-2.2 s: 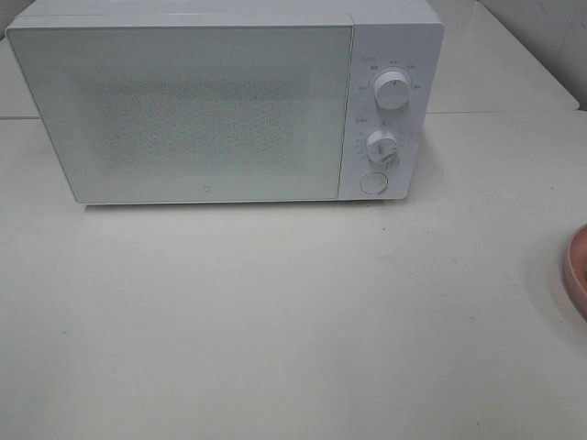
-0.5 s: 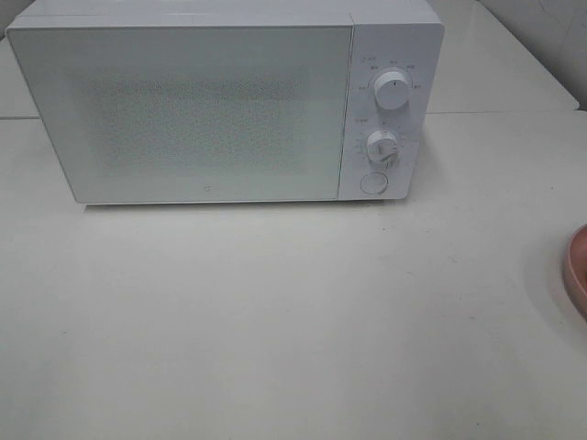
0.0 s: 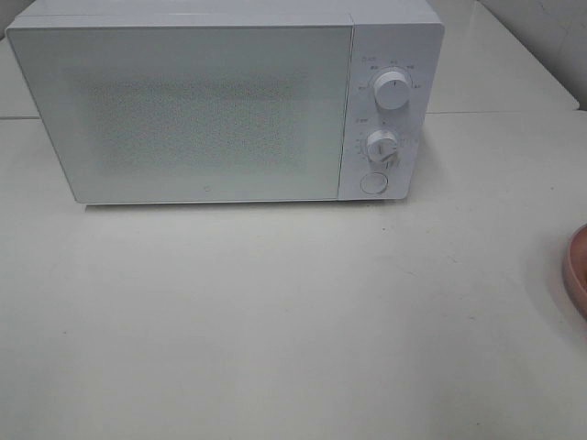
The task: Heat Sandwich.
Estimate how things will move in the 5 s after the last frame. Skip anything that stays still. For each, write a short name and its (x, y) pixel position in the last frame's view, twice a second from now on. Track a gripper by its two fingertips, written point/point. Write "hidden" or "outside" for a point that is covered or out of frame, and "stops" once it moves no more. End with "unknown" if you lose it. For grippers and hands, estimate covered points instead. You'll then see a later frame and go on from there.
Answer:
black robot gripper: outside outside (545, 101)/(585, 92) (504, 129)/(574, 126) (445, 179)/(546, 174) (415, 211)/(526, 202) (408, 206)/(514, 219) (424, 188)/(475, 268) (435, 180)/(450, 291) (437, 194)/(446, 277) (431, 211)/(439, 252)

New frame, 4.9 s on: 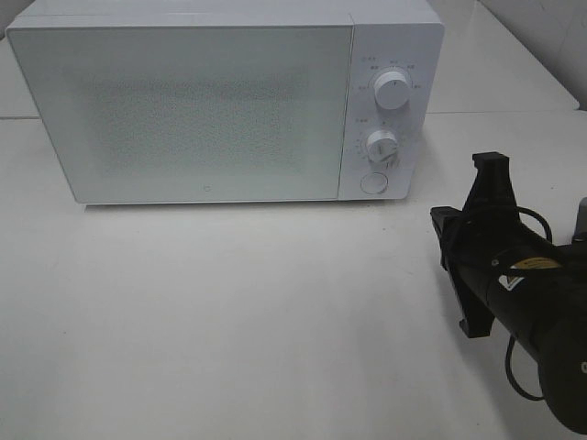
white microwave door: (193, 114) (193, 114) (193, 114) (193, 114) (193, 114) (193, 114) (193, 114) (180, 144) (144, 181) (112, 211) (112, 211)
black robot gripper: (436, 213)/(444, 257) (413, 205)/(418, 235) (390, 198)/(393, 213) (377, 183)/(379, 192) (367, 184)/(368, 193) (372, 179)/(373, 187) (372, 179)/(373, 187) (370, 178)/(371, 186) (370, 178)/(371, 186) (369, 178)/(370, 186) (364, 182)/(365, 190)

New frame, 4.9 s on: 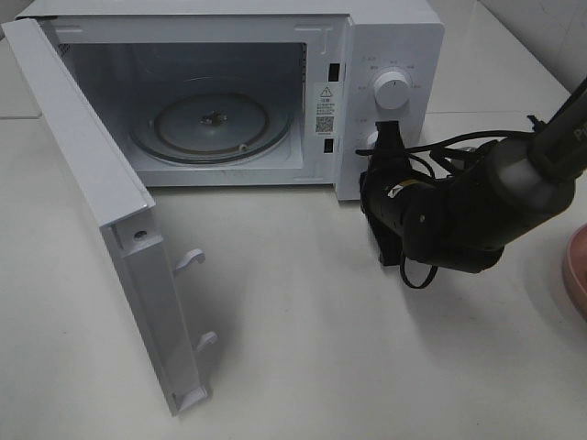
black robot gripper: (366, 177)/(367, 185) (357, 200)/(360, 207) (350, 226)/(352, 232) (376, 259)/(383, 263) (418, 285)/(436, 285) (455, 305)/(488, 298) (492, 326)/(539, 311) (530, 316)/(570, 299) (571, 287)/(585, 270) (544, 309)/(585, 280) (532, 317)/(585, 283)

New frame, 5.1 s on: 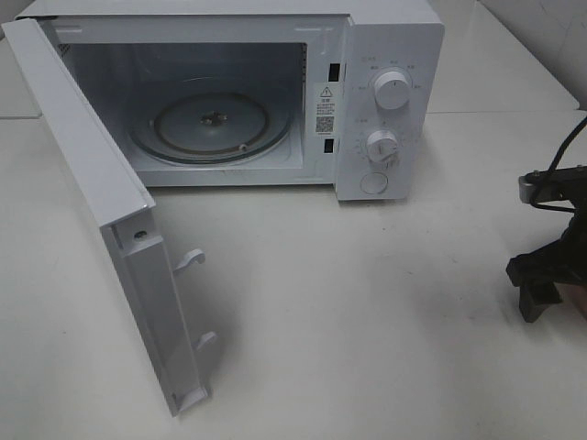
pink plate: (585, 277) (585, 277) (585, 282) (585, 286) hidden hidden hidden hidden (564, 257) (534, 229) (495, 229)
white bread sandwich: hidden hidden hidden hidden hidden hidden hidden hidden hidden (532, 223) (496, 225)
black robot gripper: (530, 319)/(585, 284) (536, 320)/(585, 290) (558, 317)/(582, 300) (569, 314)/(579, 305) (578, 314)/(584, 305) (585, 307)/(585, 298) (580, 301)/(581, 291) (567, 298)/(570, 287) (555, 295)/(559, 282) (541, 280)/(543, 266) (523, 275)/(525, 260)

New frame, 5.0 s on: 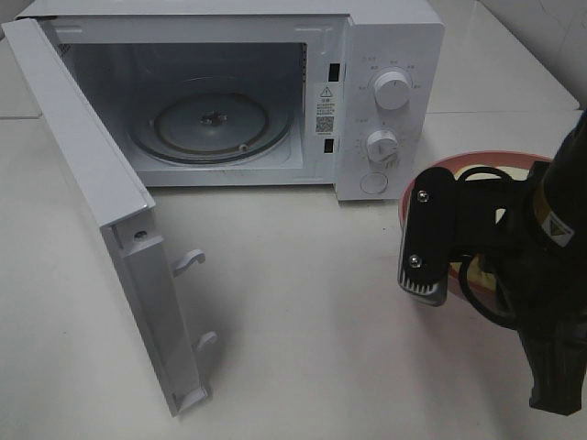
pink plate: (495, 229) (444, 220) (392, 212) (348, 221) (332, 225) (311, 221) (284, 210) (254, 198) (232, 184) (217, 167) (205, 144)
white bread sandwich: (496, 225) (443, 215) (391, 205) (346, 214) (331, 217) (311, 213) (283, 202) (251, 193) (230, 183) (212, 165) (200, 142)
black robot gripper: (523, 275)/(525, 260) (488, 265)/(491, 249) (454, 254)/(457, 238) (429, 259)/(432, 242) (418, 259)/(422, 242) (392, 251)/(396, 235) (355, 238)/(358, 223) (311, 226)/(313, 213) (280, 212)/(283, 199) (257, 196)/(260, 184) (236, 173)/(238, 162)

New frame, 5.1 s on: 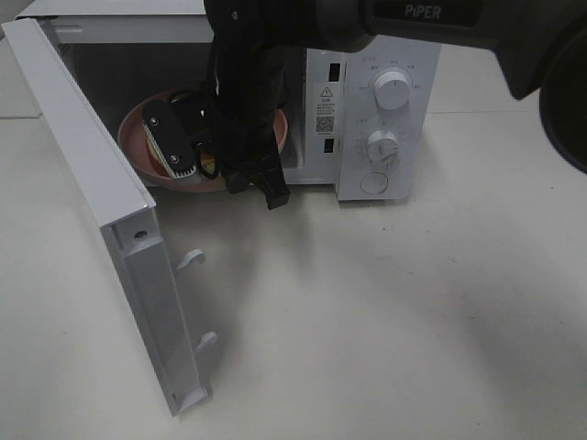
pink plate: (203, 139) (207, 135) (214, 125) (216, 122) stops
white bread sandwich: (198, 137) (206, 131) (213, 120) (216, 115) stops
black robot gripper: (232, 169)/(234, 158) (231, 163)/(233, 152) (232, 153)/(234, 142) (233, 152)/(234, 138) (229, 161)/(233, 124) (227, 172)/(234, 105) (235, 175)/(243, 100) (250, 182)/(259, 102) (271, 194)/(279, 108) (299, 210)/(308, 119) (316, 219)/(326, 126)

